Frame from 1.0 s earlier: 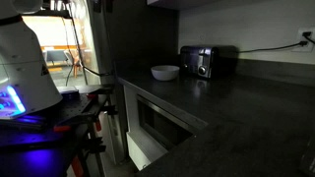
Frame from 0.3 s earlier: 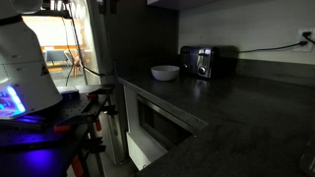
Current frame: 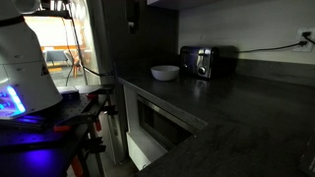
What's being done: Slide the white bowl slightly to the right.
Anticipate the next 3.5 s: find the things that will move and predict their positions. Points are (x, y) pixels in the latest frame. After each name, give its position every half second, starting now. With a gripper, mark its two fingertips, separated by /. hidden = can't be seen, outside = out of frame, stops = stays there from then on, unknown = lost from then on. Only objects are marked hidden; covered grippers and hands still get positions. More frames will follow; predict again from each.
white bowl: (165, 73) (165, 73) (165, 73) (165, 73) (178, 75) (191, 81) (191, 84) (191, 84)
gripper: (133, 33)/(136, 29) (156, 59)/(156, 53) (164, 75)/(165, 68) (165, 81)/(165, 78) (176, 81)/(177, 80) (189, 88)/(189, 88) (181, 92)/(183, 89) (170, 82)/(174, 76)

